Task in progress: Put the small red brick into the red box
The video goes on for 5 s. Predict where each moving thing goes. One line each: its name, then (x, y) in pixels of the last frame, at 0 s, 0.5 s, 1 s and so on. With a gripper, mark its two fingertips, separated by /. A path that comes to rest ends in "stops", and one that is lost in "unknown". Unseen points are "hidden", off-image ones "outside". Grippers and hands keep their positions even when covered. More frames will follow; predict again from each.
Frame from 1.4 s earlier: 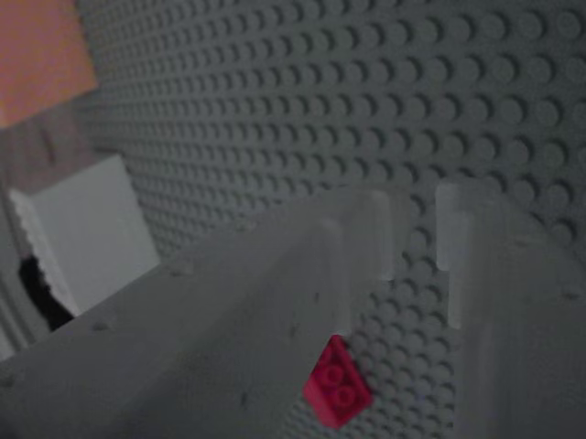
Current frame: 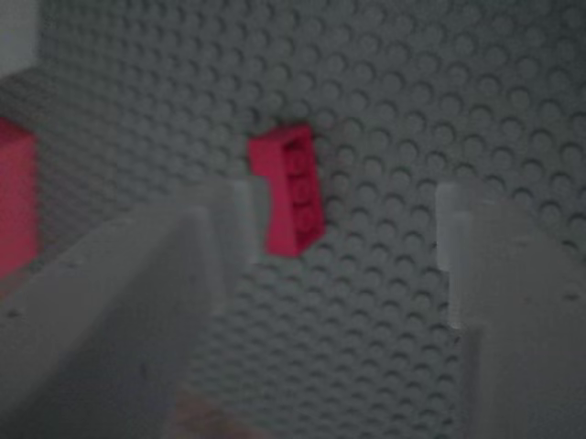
small red brick: (287, 189) (330, 176) (368, 178) (388, 189) (386, 197) (386, 197) (386, 197) hidden hidden hidden hidden
robot gripper: (266, 209)/(445, 216) (251, 209)/(445, 216) (287, 210)/(445, 216) (333, 213)/(445, 216) (344, 214)/(445, 216) (344, 214)/(445, 216) (348, 214)/(445, 216) (368, 215)/(445, 216) (389, 217)/(445, 216) (404, 218)/(445, 216) (403, 218)/(445, 216)

